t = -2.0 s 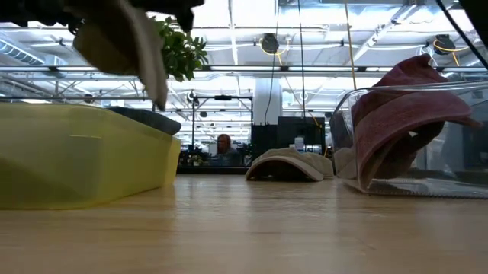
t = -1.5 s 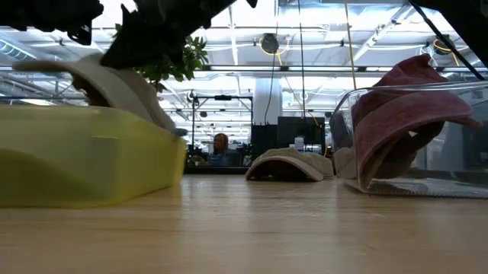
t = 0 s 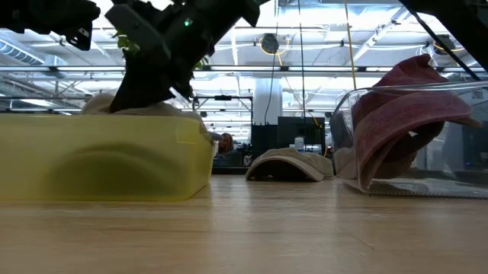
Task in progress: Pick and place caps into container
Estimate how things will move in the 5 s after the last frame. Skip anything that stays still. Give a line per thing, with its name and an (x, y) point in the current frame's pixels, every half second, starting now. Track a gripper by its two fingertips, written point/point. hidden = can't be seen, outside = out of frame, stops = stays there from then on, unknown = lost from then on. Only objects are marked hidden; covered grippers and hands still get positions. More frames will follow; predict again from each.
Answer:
robot's left gripper: (101, 10)/(98, 7) (101, 10)/(98, 7) (97, 6)/(93, 4) (96, 16)/(92, 13) (96, 18)/(92, 15) (97, 13)/(93, 9) (104, 19)/(101, 16) (113, 30)/(111, 28) (124, 50)/(122, 49) (132, 46)/(131, 45) (134, 60)/(132, 59)
robot's right gripper: (114, 125)/(114, 125) (113, 143)/(115, 143) (107, 94)/(119, 100) outside outside outside outside (428, 0)/(428, 0) outside (414, 12)/(414, 12) outside

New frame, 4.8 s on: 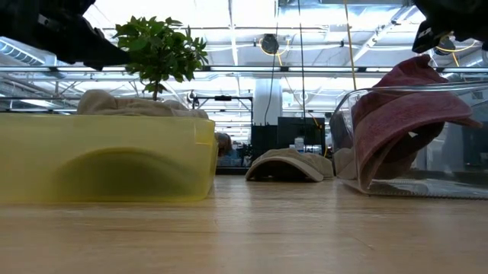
robot's left gripper: (134, 57)/(132, 56) (133, 59)/(131, 58) (137, 46)/(135, 45) (137, 47)/(135, 46) (137, 48)/(135, 47) (187, 18)/(187, 17) (263, 37)/(264, 36) (290, 122)/(292, 122) (288, 137)/(294, 137) (284, 154)/(288, 157) (284, 159)/(285, 160)
robot's right gripper: (415, 8)/(415, 8) outside (415, 7)/(415, 7) (415, 7)/(415, 7) (415, 7)/(415, 7) (416, 3)/(416, 3) (416, 4)/(416, 4) (416, 7)/(416, 7) stops

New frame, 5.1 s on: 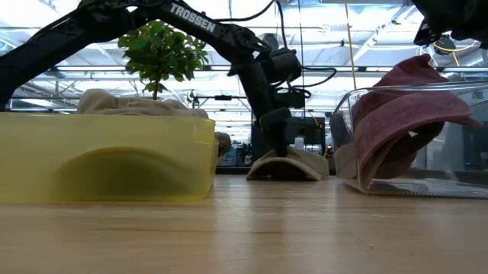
tan cap: (288, 164) (242, 72) (186, 2) (157, 26) (144, 69) (138, 104) (136, 108) stops
robot's left gripper: (286, 158)/(286, 158) (274, 55)/(274, 55) outside (152, 16)/(152, 16) (154, 45)/(154, 45) (131, 90)/(131, 90) (121, 102)/(117, 103) (108, 47)/(94, 37) outside outside outside
robot's right gripper: (415, 9)/(415, 9) (415, 10)/(415, 10) (415, 10)/(415, 10) (415, 10)/(415, 10) (415, 10)/(415, 10) (415, 12)/(415, 12) (415, 12)/(415, 12) (415, 12)/(415, 12) (415, 12)/(415, 12) (406, 23)/(406, 23) (399, 39)/(399, 39)

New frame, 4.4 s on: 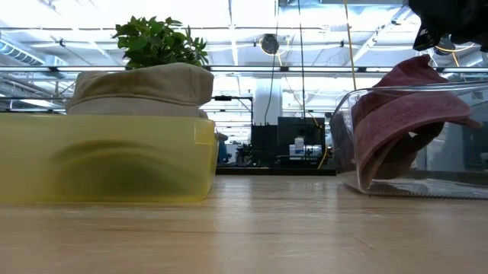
robot's left gripper: outside outside (102, 17)/(101, 17) (100, 49)/(100, 48) (98, 52)/(98, 52) (104, 64)/(103, 63) (104, 73)/(104, 73) (107, 70)/(103, 69) stops
robot's right gripper: (413, 14)/(413, 14) (399, 37)/(399, 37) (407, 26)/(407, 26) (411, 26)/(411, 26) (411, 29)/(411, 29) (406, 36)/(406, 36) (404, 40)/(404, 40) (404, 38)/(404, 38) (404, 38)/(404, 38) (400, 40)/(400, 40) (400, 40)/(400, 40)

